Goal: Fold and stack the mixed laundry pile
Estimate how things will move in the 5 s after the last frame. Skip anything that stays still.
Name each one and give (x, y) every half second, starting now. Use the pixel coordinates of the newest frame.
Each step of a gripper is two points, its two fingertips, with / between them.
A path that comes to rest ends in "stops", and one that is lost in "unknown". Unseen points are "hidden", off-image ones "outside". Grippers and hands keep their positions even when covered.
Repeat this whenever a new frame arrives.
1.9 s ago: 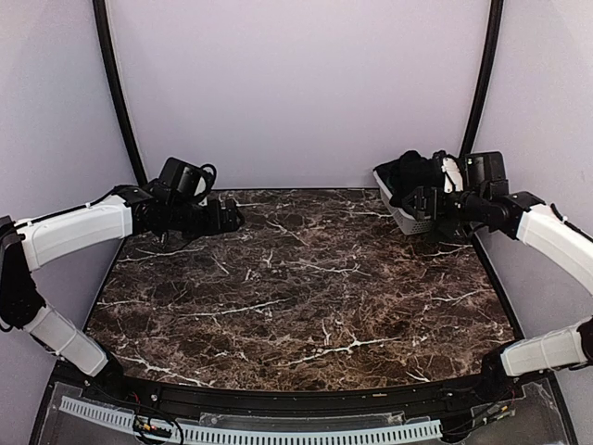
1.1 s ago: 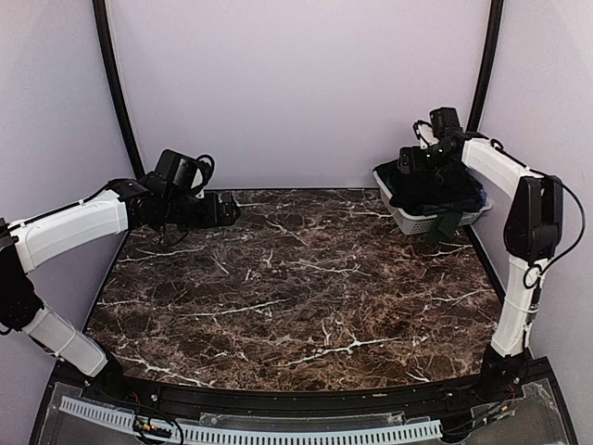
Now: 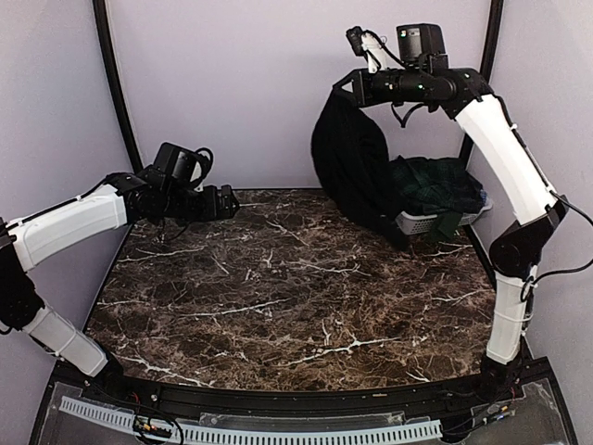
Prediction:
black shirt: (357, 170) (263, 236) (282, 300) (283, 301) (257, 317) (234, 326) (233, 326) (240, 322) (256, 309) (266, 300) (269, 301)
robot's left gripper: (203, 212)/(238, 206) (171, 194)/(204, 180) (195, 260)/(225, 253) (203, 286)/(232, 282) (231, 244)/(233, 243) (207, 215)/(233, 206) (174, 269)/(205, 258) (196, 265)/(203, 263) (244, 175)/(258, 170) (190, 261)/(221, 252) (183, 294)/(211, 290)
robot's right gripper: (336, 89)/(336, 89) (351, 148)/(360, 148) (355, 235)/(378, 233) (338, 281)/(360, 277) (310, 315)/(327, 309) (289, 280)/(308, 274) (270, 265)/(292, 257) (293, 278)/(293, 278) (338, 250)/(339, 250) (365, 266)/(366, 266) (378, 279)/(379, 279)

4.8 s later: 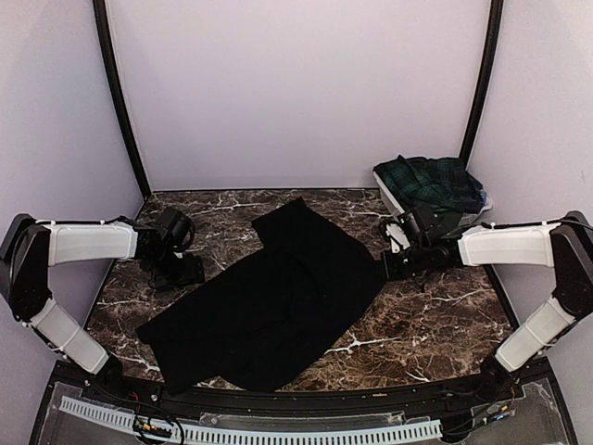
black shirt: (269, 299) (271, 306) (273, 301) (275, 297) (275, 297) (275, 297) (275, 297) (275, 297) (276, 295) (278, 282) (276, 256)
robot's left gripper: (175, 287)/(204, 280) (212, 277)/(216, 277) (216, 238)/(239, 236) (182, 244)/(207, 238) (174, 251)/(197, 244) (172, 255)/(196, 248) (167, 255)/(189, 250) (179, 248)/(197, 244) (193, 243)/(194, 243) (188, 228)/(189, 228) (159, 171)/(160, 171)
robot's right gripper: (376, 272)/(377, 272) (374, 308)/(375, 308) (359, 312)/(391, 307) (337, 217)/(362, 215) (350, 224)/(370, 221) (349, 227)/(367, 223) (356, 226)/(357, 225) (355, 226)/(356, 226) (356, 221)/(357, 221) (358, 204)/(359, 204) (374, 135)/(375, 135)

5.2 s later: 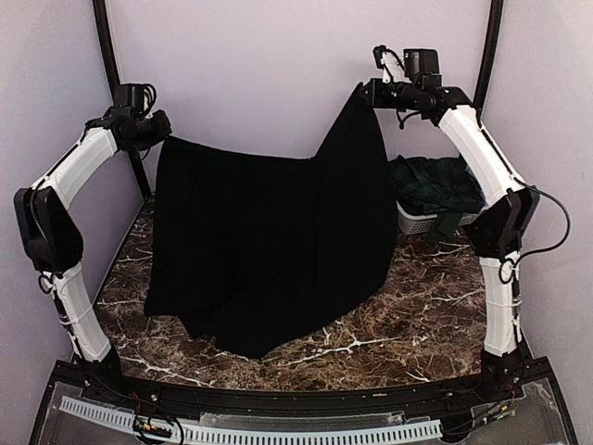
black shirt: (271, 230) (273, 110) (278, 224) (283, 248) (283, 210) (292, 201) (285, 227) (274, 268) (264, 273) (260, 279) (259, 291)
robot's left gripper: (165, 131)/(166, 130) (130, 34)/(131, 34) (144, 204)/(144, 204) (130, 247)/(130, 247) (93, 169)/(93, 168) (42, 82)/(42, 82) (84, 79)/(85, 78) (153, 176)/(154, 175) (160, 195)/(161, 195) (160, 209)/(160, 209) (147, 222)/(148, 222)
robot's right gripper: (361, 91)/(362, 91) (410, 2)/(410, 2) (397, 185)/(397, 185) (410, 230)/(410, 230) (465, 130)/(465, 130) (544, 31)/(544, 31) (471, 20)/(471, 20) (370, 133)/(371, 133) (347, 142)/(347, 142) (355, 180)/(356, 180) (349, 207)/(349, 207)

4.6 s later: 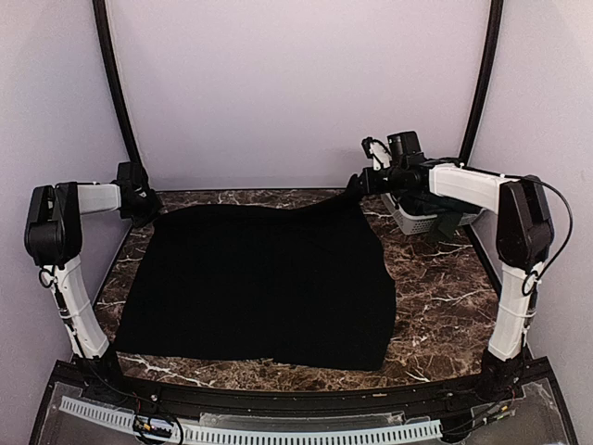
black shirt: (259, 283) (259, 294) stops
robot's left gripper: (158, 213)/(158, 213) (143, 226)/(143, 226) (140, 241)/(141, 241) (128, 229)/(142, 221) (153, 218)/(170, 211) (169, 226)/(187, 219) (172, 221)/(191, 214) (258, 216)/(270, 219) (293, 229)/(306, 234) (246, 214)/(261, 215) (231, 217)/(246, 216)
robot's right gripper: (355, 184)/(355, 184) (353, 217)/(353, 217) (356, 255)/(357, 255) (348, 226)/(373, 226) (343, 203)/(365, 203) (355, 210)/(373, 211) (361, 225)/(369, 225) (368, 234)/(372, 235) (369, 216)/(387, 217) (336, 247)/(348, 246) (326, 250)/(337, 248)

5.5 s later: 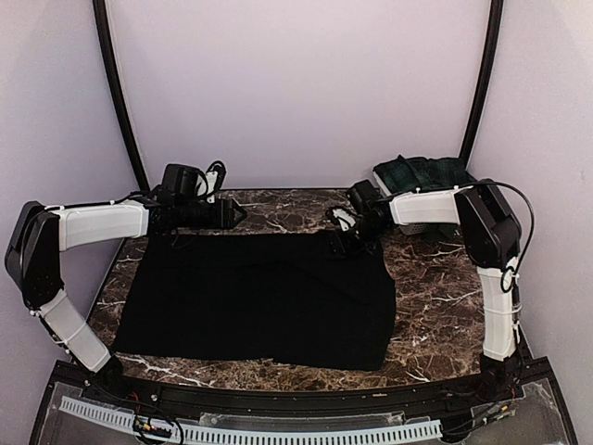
black shirt: (259, 299) (259, 299) (259, 299) (259, 299) (259, 299) (259, 299) (259, 298) (260, 287) (262, 273) stops
robot's left gripper: (230, 216)/(246, 215) (227, 214)/(243, 213) (215, 211)/(232, 209) (213, 211)/(230, 209) (213, 212)/(231, 210) (207, 219)/(225, 215) (191, 244)/(210, 238) (194, 247)/(211, 240) (201, 223)/(216, 216) (165, 217)/(182, 204) (155, 263)/(171, 248)
robot's right gripper: (326, 257)/(335, 256) (326, 253)/(326, 253) (305, 259)/(305, 259) (294, 274)/(295, 274) (279, 277)/(284, 276) (307, 240)/(324, 239) (320, 257)/(339, 255) (320, 240)/(338, 240) (328, 224)/(346, 225) (332, 234)/(350, 231) (343, 311)/(358, 303)

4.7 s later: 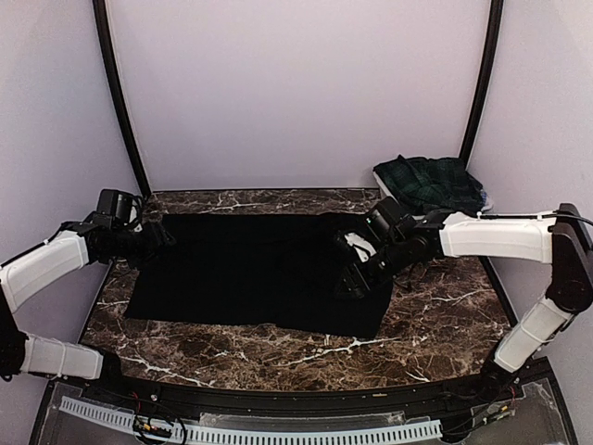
black shirt: (262, 273) (262, 273) (262, 273) (262, 273) (262, 273) (262, 273) (262, 273) (262, 270) (260, 265) (264, 256) (265, 251)
robot's left gripper: (158, 255)/(175, 241) (153, 267)/(170, 252) (137, 300)/(153, 284) (133, 310)/(147, 295) (126, 322)/(135, 310) (127, 323)/(135, 313) (131, 315)/(131, 314) (128, 310)/(128, 309) (125, 291)/(125, 291) (132, 267)/(132, 267) (145, 247)/(145, 246)
robot's right gripper: (336, 294)/(353, 287) (343, 332)/(356, 322) (349, 337)/(361, 326) (350, 340)/(360, 330) (354, 338)/(360, 332) (356, 336)/(359, 334) (357, 334)/(358, 334) (357, 328)/(357, 328) (361, 304)/(361, 304) (356, 258)/(357, 258) (350, 235)/(350, 235)

